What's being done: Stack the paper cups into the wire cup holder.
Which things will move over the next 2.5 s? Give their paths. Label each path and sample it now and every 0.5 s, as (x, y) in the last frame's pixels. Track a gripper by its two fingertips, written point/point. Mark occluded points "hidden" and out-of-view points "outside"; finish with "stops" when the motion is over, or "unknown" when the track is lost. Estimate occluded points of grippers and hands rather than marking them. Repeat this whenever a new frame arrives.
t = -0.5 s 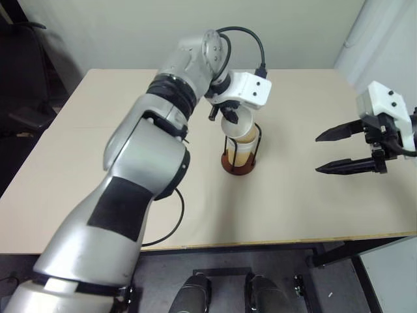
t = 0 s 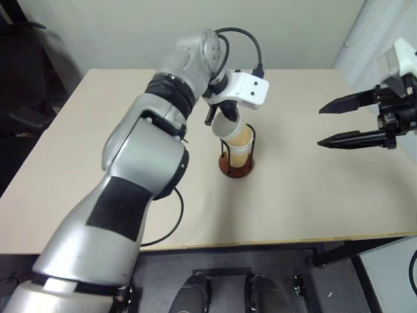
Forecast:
white and tan paper cup: (233, 129) (234, 134) (236, 139) (237, 143) (230, 143) (231, 143)
stack of paper cups: (238, 149) (238, 149) (237, 150) (236, 151) (229, 151) (230, 151)
wire cup holder with brown base: (237, 155) (236, 156) (235, 157) (235, 158) (228, 158) (229, 158)
left gripper: (235, 121)/(208, 125) (235, 127)/(212, 125) (235, 133)/(217, 126) (233, 133)/(218, 122) (200, 124)/(191, 102) (181, 122)/(172, 98)
right gripper: (319, 112)/(317, 143) (318, 114)/(316, 145) (317, 116)/(315, 146) (317, 115)/(316, 145) (306, 128)/(303, 156) (297, 128)/(292, 153)

